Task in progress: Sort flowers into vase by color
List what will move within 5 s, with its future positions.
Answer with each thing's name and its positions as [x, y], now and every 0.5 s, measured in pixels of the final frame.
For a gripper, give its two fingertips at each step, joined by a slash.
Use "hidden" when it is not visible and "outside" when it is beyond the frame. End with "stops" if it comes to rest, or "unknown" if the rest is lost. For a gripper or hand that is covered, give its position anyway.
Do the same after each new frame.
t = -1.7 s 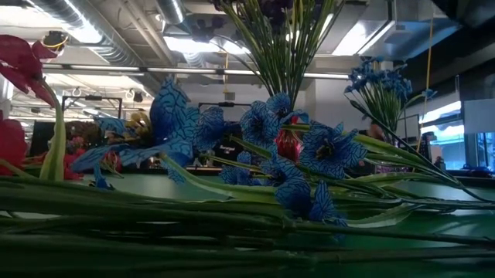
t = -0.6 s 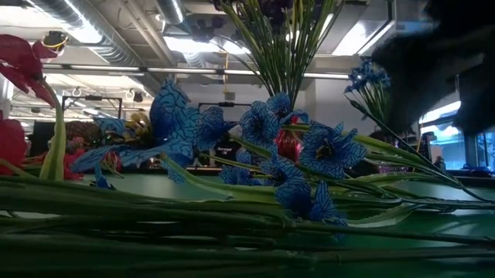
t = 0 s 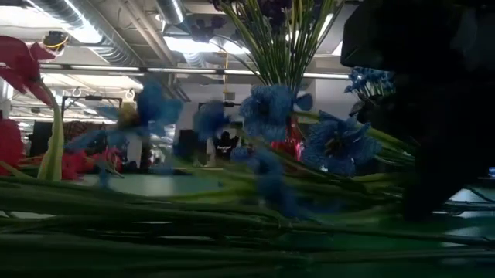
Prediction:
blue flower bunch: [267, 151] hidden hidden [442, 6] [435, 15] [431, 16] [429, 17] hidden [383, 24] [391, 35] [392, 44]
right gripper: [404, 205]/[415, 221] outside outside outside outside outside outside outside [377, 15]/[381, 20] [381, 42]/[384, 48] [383, 58]/[385, 64]

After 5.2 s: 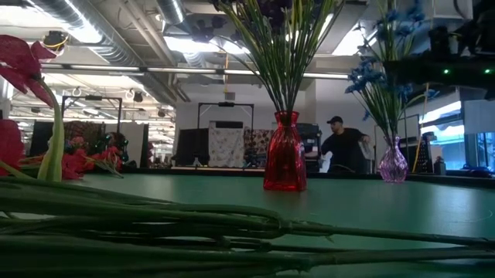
blue flower bunch: [393, 48] [385, 56] [384, 63] [385, 72] [387, 81] [394, 83] [401, 85] [402, 86] [403, 86] stops
right gripper: [384, 64]/[386, 71] [373, 76]/[376, 81] [377, 83]/[380, 90] [374, 91]/[377, 97] [371, 98]/[375, 103] [379, 101]/[387, 108] [387, 104]/[399, 113] [388, 92]/[407, 112] [404, 86]/[423, 111] [425, 62]/[447, 81] [433, 27]/[458, 45]

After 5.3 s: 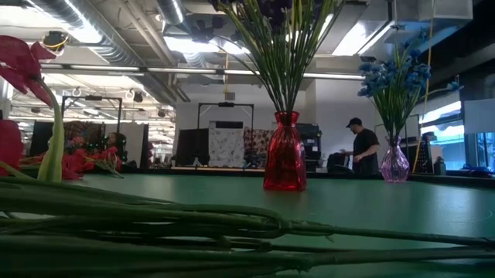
right gripper: outside outside outside outside outside outside outside outside [189, 81]/[226, 106] [122, 164]/[158, 208] [169, 212]/[188, 260]

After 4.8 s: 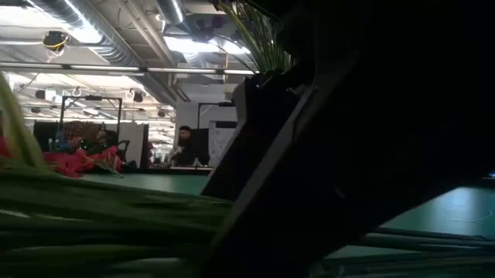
red flower bunch: [128, 216] [130, 204] [133, 192] [135, 179] [255, 186] [374, 192] [439, 179] [462, 161] [460, 169] [452, 163] [435, 175]
right gripper: [193, 216]/[207, 272] [131, 205]/[160, 243] [70, 195]/[113, 214] [8, 184]/[66, 185] outside outside outside outside outside outside outside

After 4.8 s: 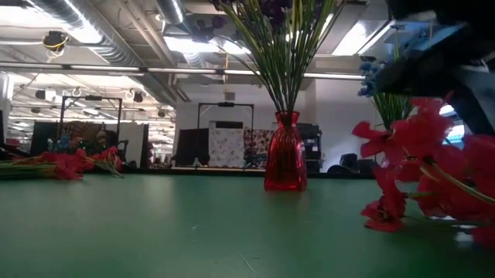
red flower bunch: [437, 170] [433, 181] [298, 22] hidden hidden hidden hidden hidden hidden hidden hidden
left gripper: outside outside outside outside outside [151, 40]/[160, 34] [162, 41]/[171, 36] stops

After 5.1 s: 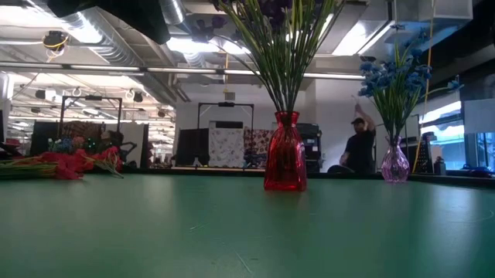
red flower bunch: [94, 161] [94, 161] [94, 161] [94, 161] [94, 161] [94, 161] [94, 161] [93, 156] [99, 134] hidden hidden
left gripper: [162, 45]/[169, 39] [125, 74]/[133, 73] [75, 96]/[82, 97] [85, 115]/[94, 116] [104, 136]/[117, 136] [99, 161]/[117, 161] [98, 172]/[116, 172] [104, 165]/[114, 165] [124, 133]/[130, 133] outside outside

